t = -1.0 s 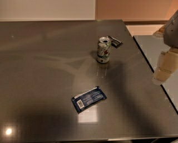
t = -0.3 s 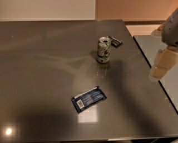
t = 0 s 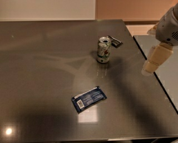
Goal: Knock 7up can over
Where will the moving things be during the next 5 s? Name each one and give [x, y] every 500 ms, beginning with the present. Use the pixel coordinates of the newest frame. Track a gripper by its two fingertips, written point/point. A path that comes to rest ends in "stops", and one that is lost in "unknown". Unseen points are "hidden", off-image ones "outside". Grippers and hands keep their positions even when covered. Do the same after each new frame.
robot gripper with beige fingers: [145, 73]/[149, 33] [133, 65]/[142, 30] [123, 57]/[135, 27] [113, 54]/[127, 28] [105, 54]/[119, 31] [102, 56]/[115, 34] [100, 58]/[114, 35] [99, 56]/[111, 36] [99, 54]/[107, 38] [100, 49]/[103, 42] [100, 47]/[104, 40]

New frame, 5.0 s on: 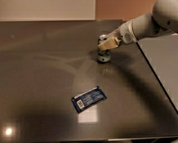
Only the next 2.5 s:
white and green 7up can: [104, 48] [109, 48] [115, 52] [119, 58] [118, 62] [118, 64]
robot gripper with beige fingers: [100, 47]/[104, 40] [104, 47]/[107, 40] [110, 52]/[112, 45] [114, 59]/[115, 52] [113, 63]/[114, 55] [112, 66]/[114, 57]

